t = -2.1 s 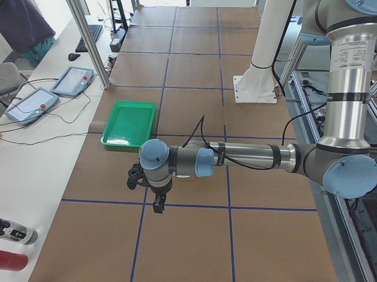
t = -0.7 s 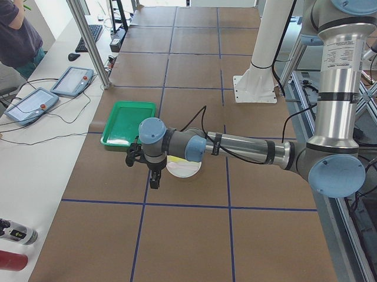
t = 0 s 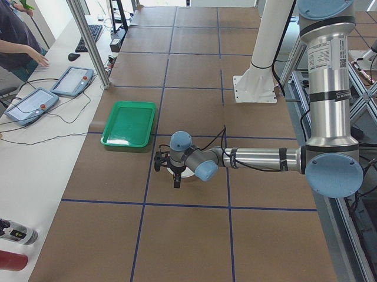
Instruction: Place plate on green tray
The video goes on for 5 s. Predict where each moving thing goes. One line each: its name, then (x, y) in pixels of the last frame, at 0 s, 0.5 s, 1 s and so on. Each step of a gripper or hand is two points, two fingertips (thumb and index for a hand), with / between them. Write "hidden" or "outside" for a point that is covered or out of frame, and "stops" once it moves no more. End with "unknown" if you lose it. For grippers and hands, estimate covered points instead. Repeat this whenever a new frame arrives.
white plate with yellow utensil: (184, 164) (184, 164) (184, 164) (185, 163) (188, 157) (190, 152) (179, 137) (151, 125) (137, 121) (133, 122) (130, 123)
black robot gripper: (177, 188)/(177, 184) (178, 186)/(179, 182) (179, 185)/(180, 180) (180, 183)/(181, 178) (181, 181)/(182, 177) (182, 179)/(184, 175) (169, 164)/(171, 161) (145, 142)/(147, 139) (134, 132)/(136, 129) stops
human hand on the left: (29, 9)/(32, 13) outside outside outside outside outside (18, 4)/(20, 7) outside outside outside outside

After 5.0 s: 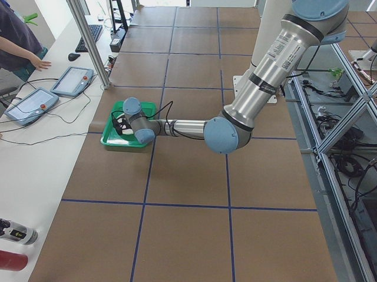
black robot gripper: (134, 133)/(135, 130) (135, 132)/(136, 129) (136, 130)/(137, 127) (138, 135)/(139, 131) (143, 160)/(143, 156) (147, 185)/(148, 181) (152, 206)/(153, 202) (160, 211)/(160, 207) stops

